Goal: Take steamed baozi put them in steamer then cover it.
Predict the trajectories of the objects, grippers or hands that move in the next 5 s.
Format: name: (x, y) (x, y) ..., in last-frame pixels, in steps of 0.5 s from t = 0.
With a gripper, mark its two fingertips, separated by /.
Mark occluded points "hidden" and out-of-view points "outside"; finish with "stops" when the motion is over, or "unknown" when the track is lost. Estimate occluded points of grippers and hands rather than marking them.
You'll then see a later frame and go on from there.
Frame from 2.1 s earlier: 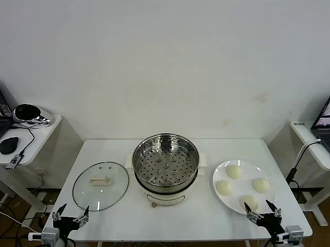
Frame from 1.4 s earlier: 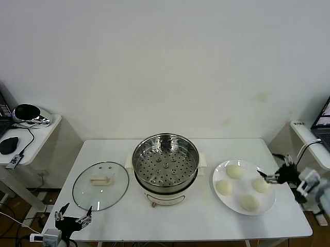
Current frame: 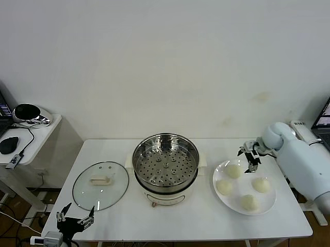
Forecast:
white baozi: (234, 171) (234, 171) (234, 171) (234, 170) (233, 159) (210, 130) (180, 122) (169, 129) (162, 141) (162, 149) (163, 150)
right gripper: (245, 172)/(238, 155) (240, 175)/(233, 159) (239, 175)/(234, 161) (239, 174)/(235, 164) (237, 162)/(233, 153) (212, 132)/(208, 123) (185, 122)/(178, 116) (175, 127)/(165, 124) (169, 138)/(158, 136) (170, 147)/(158, 144) (178, 146)/(164, 138)

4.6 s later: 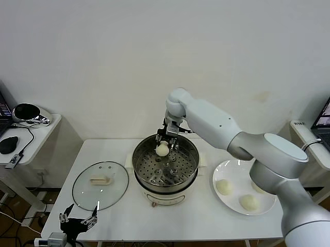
white baozi: (224, 187) (224, 187) (224, 187) (224, 187) (224, 187) (224, 187) (224, 187) (224, 187) (224, 187) (228, 177) (219, 153)
left gripper: (74, 203)/(97, 206) (75, 202)/(98, 205) (75, 202)/(99, 203) (76, 202)/(99, 204) (77, 204)/(100, 206) (78, 206)/(100, 209) (78, 208)/(101, 210) (79, 209)/(101, 211) (80, 210)/(102, 212) (81, 207)/(103, 209) (78, 200)/(101, 202)
right gripper: (171, 148)/(157, 145) (180, 145)/(166, 137) (189, 143)/(175, 129) (200, 148)/(187, 131) (214, 165)/(205, 147) (228, 183)/(222, 163) (230, 189)/(225, 170) (228, 193)/(224, 175) (227, 195)/(224, 179) (230, 183)/(228, 169) (221, 160)/(219, 145)

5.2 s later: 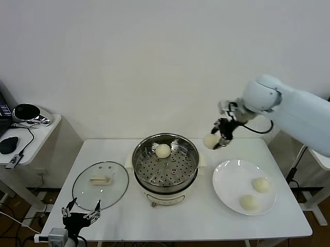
white baozi: (211, 141) (188, 148) (165, 154) (148, 161) (145, 164) stops
left gripper: (77, 198)/(100, 200) (76, 196)/(100, 197) (76, 194)/(100, 195) (75, 192)/(100, 194) (76, 193)/(100, 194) (77, 193)/(100, 194) (78, 194)/(102, 196) (79, 197)/(102, 198) (79, 199)/(102, 201) (78, 202)/(101, 204) (79, 204)/(101, 206)
right gripper: (213, 149)/(212, 133) (191, 155)/(189, 140) (168, 161)/(166, 147) (152, 167)/(150, 153) (149, 171)/(147, 155) (161, 162)/(156, 144) (201, 152)/(192, 135) (236, 170)/(228, 151) (243, 184)/(235, 165) (250, 199)/(243, 179) (254, 209)/(247, 189)

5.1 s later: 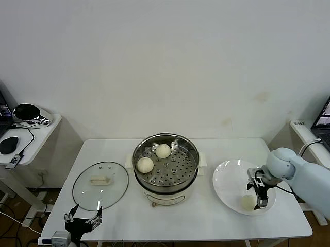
white baozi: (250, 203) (249, 203) (250, 201) (249, 191) (234, 170) (207, 147) (181, 149) (171, 166) (168, 172) (166, 176) (165, 178)
left gripper: (79, 204)/(102, 206) (77, 205)/(100, 207) (77, 205)/(100, 207) (78, 203)/(100, 205) (77, 200)/(100, 201) (73, 198)/(97, 199) (72, 195)/(96, 196) (73, 195)/(97, 196) stops
right gripper: (254, 209)/(247, 189) (254, 210)/(247, 192) (253, 209)/(248, 193) (252, 198)/(248, 184) (238, 175)/(234, 163) (213, 150)/(205, 140) (190, 147)/(178, 142) (179, 163)/(166, 162) (177, 166)/(161, 166) (178, 166)/(158, 166) (192, 166)/(172, 161)

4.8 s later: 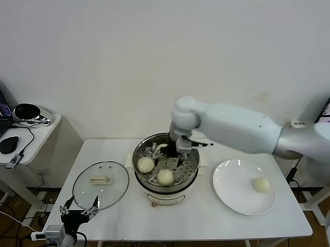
white baozi: (261, 185) (261, 185) (261, 185) (261, 185) (261, 185) (261, 184) (260, 180) (260, 177) (252, 169) (220, 146) (197, 147)
left gripper: (74, 196)/(98, 196) (76, 196)/(100, 197) (78, 197)/(102, 198) (79, 200)/(102, 201) (80, 203)/(103, 204) (80, 205)/(103, 206) (80, 203)/(103, 204) (80, 202)/(103, 203) (80, 200)/(102, 201) (77, 196)/(100, 197) (76, 194)/(99, 195)
right gripper: (178, 166)/(156, 166) (212, 165)/(197, 155) (246, 164)/(239, 145) (252, 176)/(246, 158) (257, 186)/(252, 168) (261, 188)/(256, 171) (261, 185)/(257, 170) (261, 182)/(258, 168) (254, 175)/(252, 162) (222, 152)/(219, 139) (200, 153)/(197, 139)

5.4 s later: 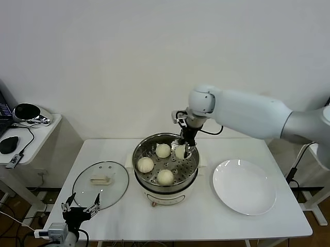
white baozi: (182, 152) (181, 156) (182, 160) stops
left gripper: (75, 192)/(99, 193) (76, 193)/(100, 193) (77, 193)/(101, 193) (75, 192)/(98, 191) (72, 185)/(94, 188) (69, 177)/(90, 184) (74, 172)/(90, 182) (86, 171)/(94, 184) (89, 170)/(95, 183) (90, 166)/(95, 180) (92, 164)/(96, 179)
right gripper: (185, 158)/(181, 144) (186, 160)/(181, 144) (188, 160)/(182, 143) (186, 129)/(189, 109) (210, 131)/(221, 117) (241, 140)/(259, 136) (264, 148)/(286, 151) (272, 153)/(294, 157) (276, 155)/(298, 160) (279, 157)/(301, 163) (277, 159)/(300, 164)

